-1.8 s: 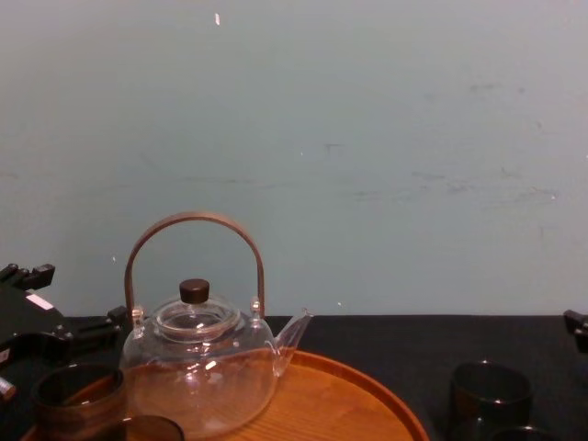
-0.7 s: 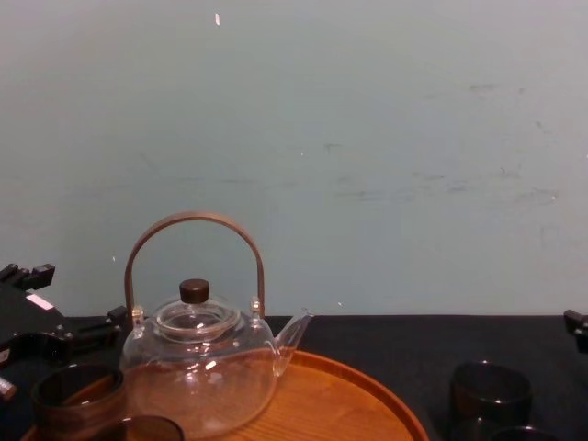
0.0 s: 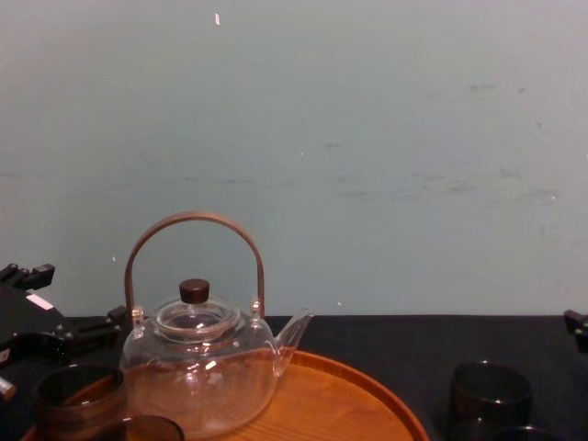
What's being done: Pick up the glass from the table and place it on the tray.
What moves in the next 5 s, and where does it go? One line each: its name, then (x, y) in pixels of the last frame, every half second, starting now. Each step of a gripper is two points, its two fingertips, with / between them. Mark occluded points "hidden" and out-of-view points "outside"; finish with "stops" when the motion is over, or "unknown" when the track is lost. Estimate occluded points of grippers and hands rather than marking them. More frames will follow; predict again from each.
right gripper: (568, 320)/(586, 289) (561, 334)/(586, 302) (555, 361)/(586, 326) (548, 406)/(586, 366) (544, 434)/(586, 390) outside outside outside outside outside outside

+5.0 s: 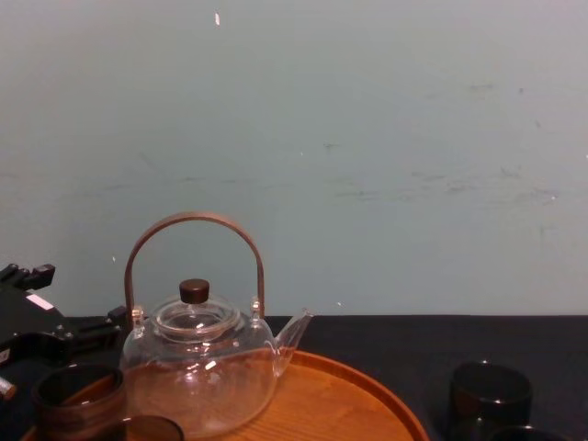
smoky brown glass: (521, 435) (521, 435) (521, 435) (521, 435) (499, 424) (411, 416) (330, 420) (303, 430) (302, 437) stops
right gripper: outside outside outside outside (450, 439)/(503, 411) (371, 439)/(425, 407) (292, 439)/(345, 417) (268, 439)/(322, 435) (262, 439)/(322, 437) (263, 439)/(325, 431) (308, 410)/(372, 356)

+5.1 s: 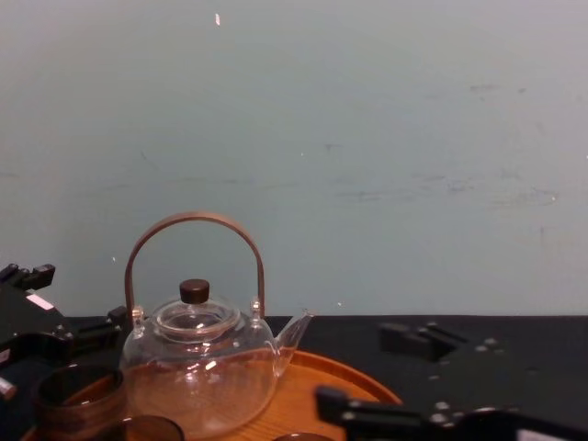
smoky brown glass: (490, 403) (490, 403) (490, 403) (490, 403) (490, 403) (490, 403) (490, 403) (489, 403) (488, 403) (488, 403) (482, 390)
right gripper: (320, 402)/(383, 337) (477, 415)/(529, 365) (564, 415)/(586, 376) (529, 406)/(586, 375) (485, 419)/(541, 383) (461, 404)/(519, 371) (451, 404)/(506, 371) (451, 404)/(506, 371) (451, 404)/(505, 372) (451, 403)/(504, 372) (447, 386)/(500, 353)

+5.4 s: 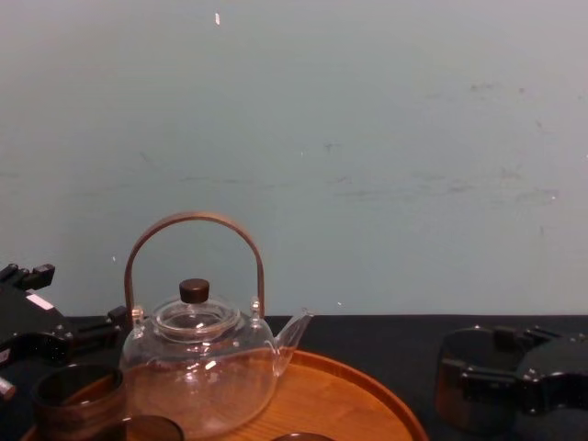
smoky brown glass: (478, 379) (432, 377) (386, 374) (360, 378) (350, 393) (349, 400) (350, 404) stops
right gripper: (444, 372)/(497, 338) (397, 372)/(449, 334) (351, 371)/(402, 330) (325, 378)/(377, 333) (314, 395)/(366, 351) (312, 398)/(366, 352) (311, 396)/(368, 348) (372, 375)/(429, 331) (448, 349)/(505, 311) (525, 322)/(582, 291) (535, 331)/(586, 299)

